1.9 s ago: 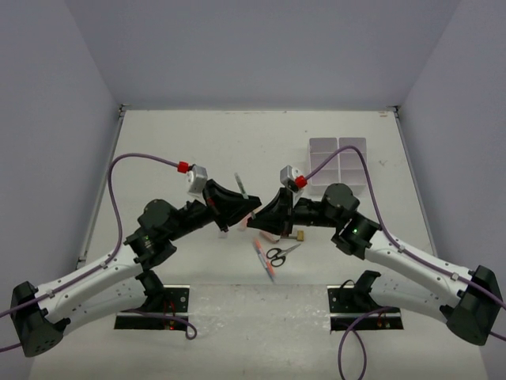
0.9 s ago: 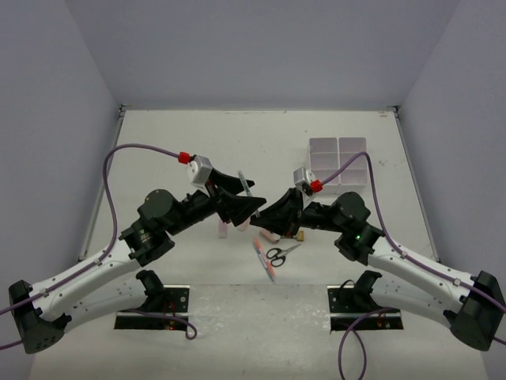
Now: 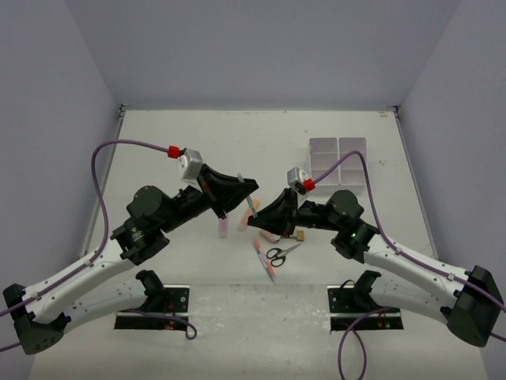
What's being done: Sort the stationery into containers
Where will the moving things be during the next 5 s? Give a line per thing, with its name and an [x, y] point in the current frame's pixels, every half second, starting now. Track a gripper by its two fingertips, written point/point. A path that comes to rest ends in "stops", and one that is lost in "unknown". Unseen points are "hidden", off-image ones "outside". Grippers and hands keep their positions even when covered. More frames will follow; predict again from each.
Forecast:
green and clear pen: [247, 196] [251, 199] [247, 197] [246, 198] [244, 200] [247, 203] [255, 208] [262, 217] [263, 219] [263, 219] [278, 200]
robot's left gripper: [256, 182]/[256, 183] [263, 187]/[264, 188] [259, 187]/[260, 188] [258, 187]/[259, 189] [248, 185]/[249, 186] [253, 190]/[254, 191] [267, 198]/[267, 200] [274, 215]/[275, 217] [278, 217]/[278, 218] [278, 214]/[278, 215] [264, 192]/[280, 216]
robot's right gripper: [248, 221]/[248, 219] [248, 224]/[248, 222] [248, 222]/[248, 220] [248, 221]/[248, 220] [255, 211]/[255, 205] [262, 217]/[268, 189] [269, 217]/[277, 197] [278, 200]/[285, 185] [263, 208]/[268, 196] [259, 204]/[260, 202] [272, 182]/[272, 182]

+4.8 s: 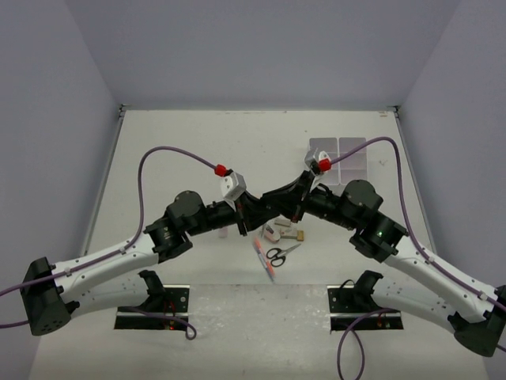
green and clear pen: [264, 218] [300, 173] [335, 128] [326, 127] [317, 140] hidden hidden [311, 147] stops
robot's left gripper: [277, 209]/[279, 212] [225, 188]/[250, 202] [198, 201]/[224, 215] [198, 205]/[224, 220] [199, 206]/[224, 222] [197, 205]/[222, 220] [161, 198]/[192, 198] [171, 198]/[200, 202] [174, 198]/[204, 203] stops
robot's right gripper: [262, 195]/[263, 195] [302, 156]/[303, 156] [342, 110]/[343, 110] [331, 106]/[332, 106] [316, 122]/[326, 121] [316, 123]/[339, 124] [254, 222]/[272, 211] [251, 247]/[260, 243] [252, 250]/[258, 247] stops

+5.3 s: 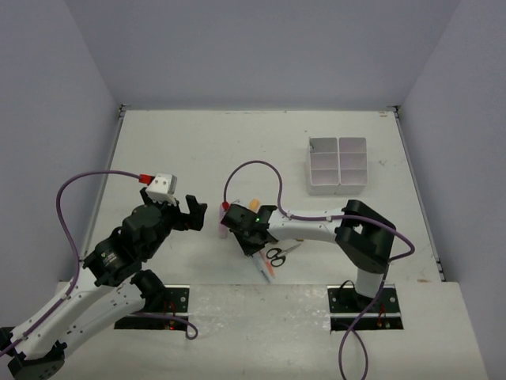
blue and clear pen: [259, 265] [269, 217] [311, 144] [340, 122] [335, 131] [332, 140] [332, 142] stops
robot's right gripper: [249, 252]/[251, 251] [240, 220]/[241, 219] [327, 117]/[329, 117] [348, 104]/[350, 105] [339, 120]/[341, 120] [332, 121]/[343, 124] [314, 128]/[332, 130] [252, 216]/[266, 211] [244, 241]/[252, 237] [247, 244]/[254, 240] [250, 244]/[250, 244]

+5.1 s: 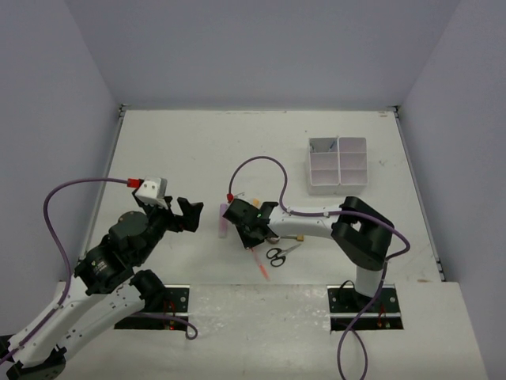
thin orange pen: [258, 260] [293, 203] [330, 141] [339, 122] [332, 134] [330, 146] stops
robot's right gripper: [250, 244]/[250, 244] [284, 165]/[285, 165] [358, 105]/[358, 105] [344, 111]/[345, 111] [331, 119]/[341, 120] [315, 111]/[344, 113] [283, 190]/[304, 183] [278, 206]/[304, 206] [272, 213]/[296, 215] [274, 218]/[293, 219] [280, 220]/[290, 221]

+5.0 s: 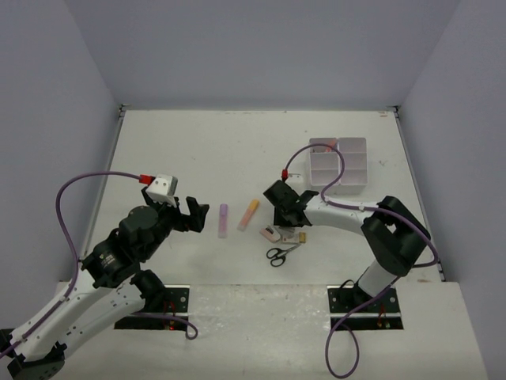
grey eraser: [286, 229] [287, 228] [287, 228] [288, 227] [290, 226] [311, 195] [333, 163] [333, 153] [327, 158] [321, 163] hidden
robot's right gripper: [280, 220]/[290, 221] [281, 221]/[296, 219] [275, 227]/[288, 221] [278, 227]/[291, 222] [285, 223]/[293, 220] [289, 217]/[293, 215] [332, 152]/[337, 153] [334, 143]/[338, 145] [328, 155]/[330, 159] [327, 158]/[328, 163] [327, 148]/[333, 162]

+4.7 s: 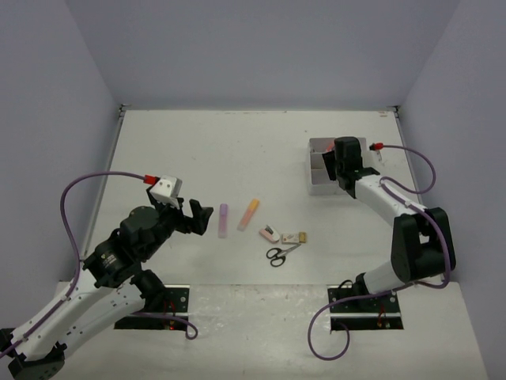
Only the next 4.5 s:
small yellow eraser: [303, 237] [303, 237] [303, 237] [303, 237] [303, 237] [303, 233] [302, 226] [310, 203] [324, 156] [320, 156]
robot's right gripper: [326, 155]/[330, 165] [316, 143]/[330, 152] [296, 206]/[323, 203] [299, 218]/[317, 220] [296, 226]/[308, 227] [296, 233]/[306, 233] [300, 235]/[305, 235] [303, 197]/[309, 198] [326, 146]/[330, 150] [320, 151]/[324, 155]

